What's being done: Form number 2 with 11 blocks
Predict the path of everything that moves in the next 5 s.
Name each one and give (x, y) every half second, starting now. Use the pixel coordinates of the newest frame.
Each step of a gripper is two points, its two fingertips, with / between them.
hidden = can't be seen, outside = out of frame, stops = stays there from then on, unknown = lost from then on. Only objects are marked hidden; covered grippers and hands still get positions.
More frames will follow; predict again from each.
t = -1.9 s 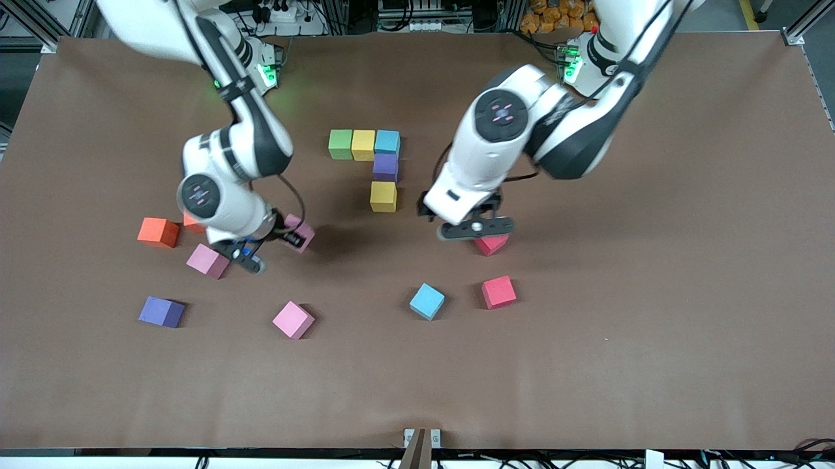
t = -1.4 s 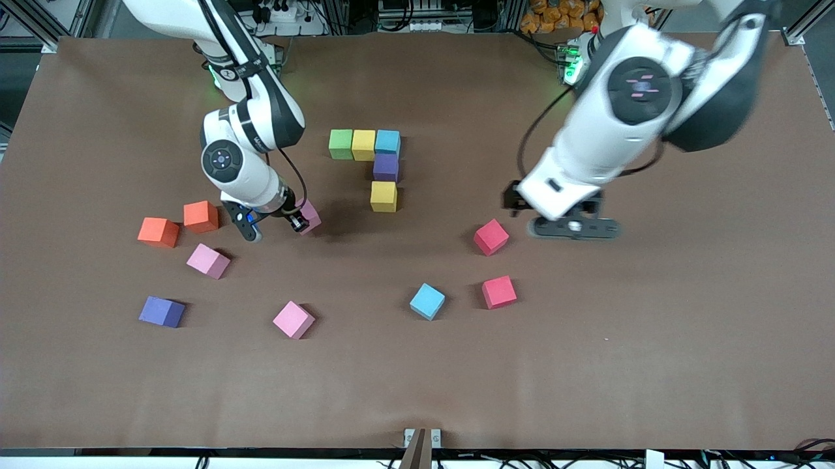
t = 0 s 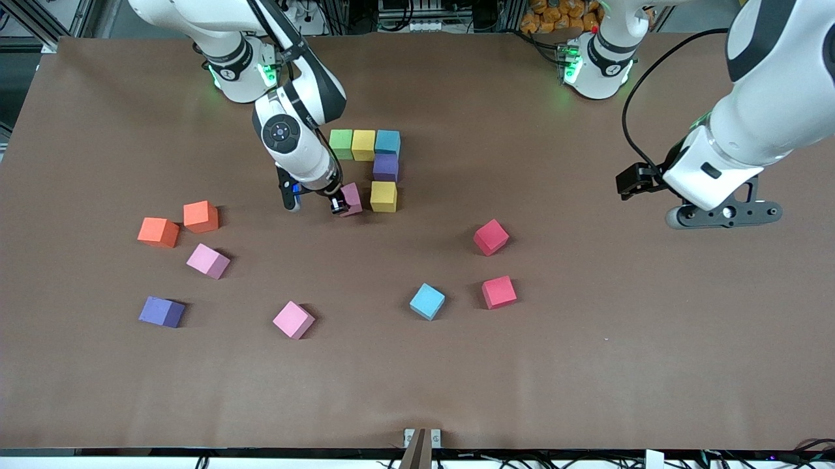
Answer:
robot's left gripper: (624, 196)/(677, 193) (647, 195)/(700, 192) (663, 196)/(717, 194) (666, 191)/(722, 194) (670, 190)/(726, 195) (666, 190)/(723, 195) (664, 189)/(721, 195) (668, 188)/(726, 193) (662, 186)/(720, 192) stops

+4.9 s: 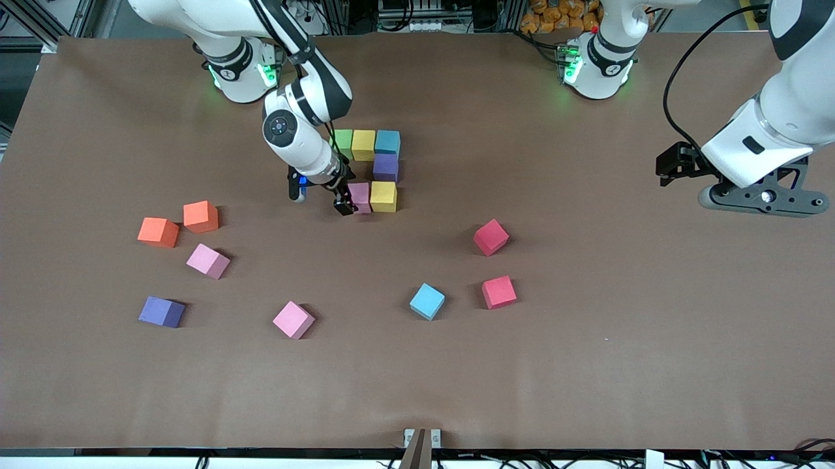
pink block: (294, 319) (294, 319) (294, 319) (294, 319) (294, 319) (294, 319) (294, 319) (296, 319) (296, 319) (299, 298) (302, 259)
robot's right gripper: (352, 178)/(355, 208) (350, 176)/(355, 206) (322, 194)/(331, 225) (305, 221)/(323, 250) (285, 275)/(311, 298) (272, 297)/(297, 320) (269, 304)/(294, 327) (272, 313)/(296, 336) (279, 316)/(299, 334) (285, 311)/(301, 325) (287, 260)/(299, 275)

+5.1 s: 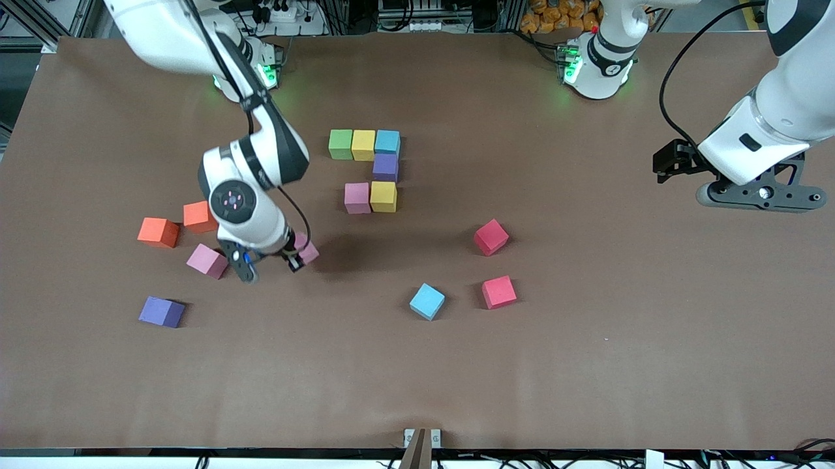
pink block: (303, 250) (311, 225) (324, 216) (326, 209) (333, 202) stops
robot's right gripper: (288, 247)/(298, 263) (298, 219)/(304, 236) (316, 207)/(318, 225) (314, 201)/(316, 218) (325, 193)/(327, 210) (325, 192)/(326, 210) (326, 192)/(327, 209) (328, 194)/(328, 211) (327, 193)/(328, 210) (327, 191)/(327, 210) (326, 184)/(326, 214)

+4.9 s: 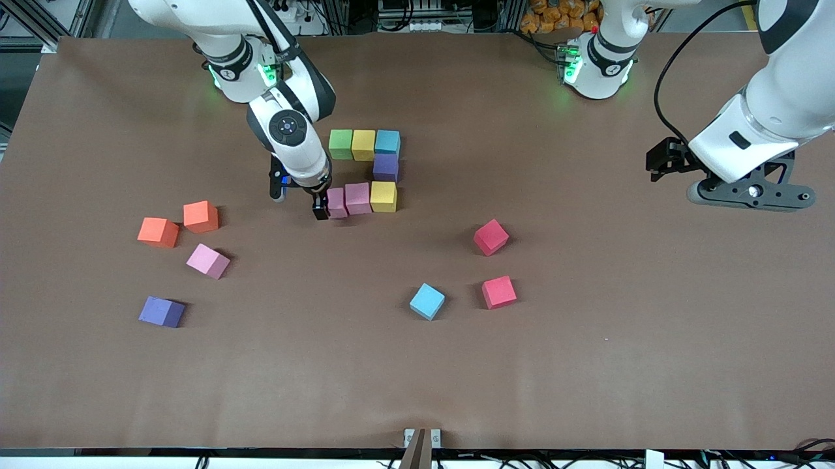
robot's right gripper: (326, 184)/(326, 214) (325, 186)/(327, 216) (307, 200)/(313, 231) (244, 220)/(261, 250) (195, 230)/(226, 248) (186, 245)/(219, 255) (190, 252)/(223, 260) (184, 257)/(217, 264) stops

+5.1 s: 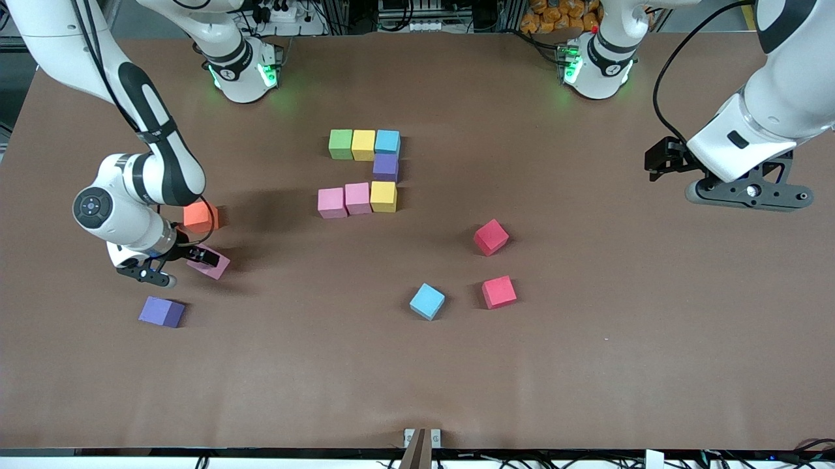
pink block: (207, 261) (207, 261) (207, 261) (208, 261) (215, 260) (241, 258) (292, 256) (323, 247) (327, 241) (331, 234) (331, 227)
robot's right gripper: (184, 254)/(215, 263) (185, 254)/(215, 264) (187, 255)/(216, 265) (191, 255)/(216, 264) (199, 254)/(218, 261) (226, 256)/(247, 258) (283, 253)/(304, 250) (315, 246)/(335, 243) (317, 241)/(337, 238) (321, 233)/(341, 231) (320, 226)/(340, 224)

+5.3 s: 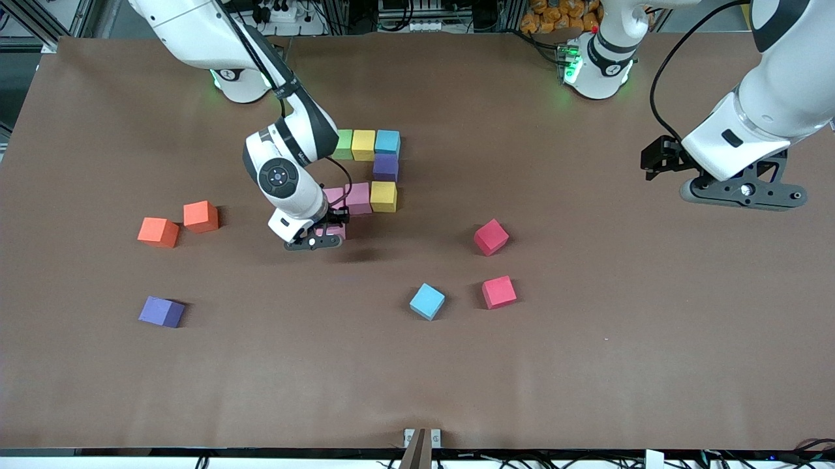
robot's left gripper: (650, 177)/(708, 182) (650, 177)/(708, 182) (649, 176)/(707, 182) (646, 176)/(704, 182) (639, 174)/(696, 181) (639, 174)/(696, 181) (639, 174)/(696, 181) (640, 174)/(697, 181) (657, 178)/(715, 183) (666, 180)/(724, 184) (668, 180)/(726, 184)
robot's right gripper: (320, 226)/(340, 224) (319, 226)/(340, 224) (316, 226)/(343, 223) (311, 226)/(345, 223) (280, 231)/(314, 229) (228, 232)/(263, 229) (195, 229)/(230, 222) (182, 226)/(216, 218) (184, 222)/(217, 213) (178, 221)/(208, 213) (183, 221)/(204, 215)

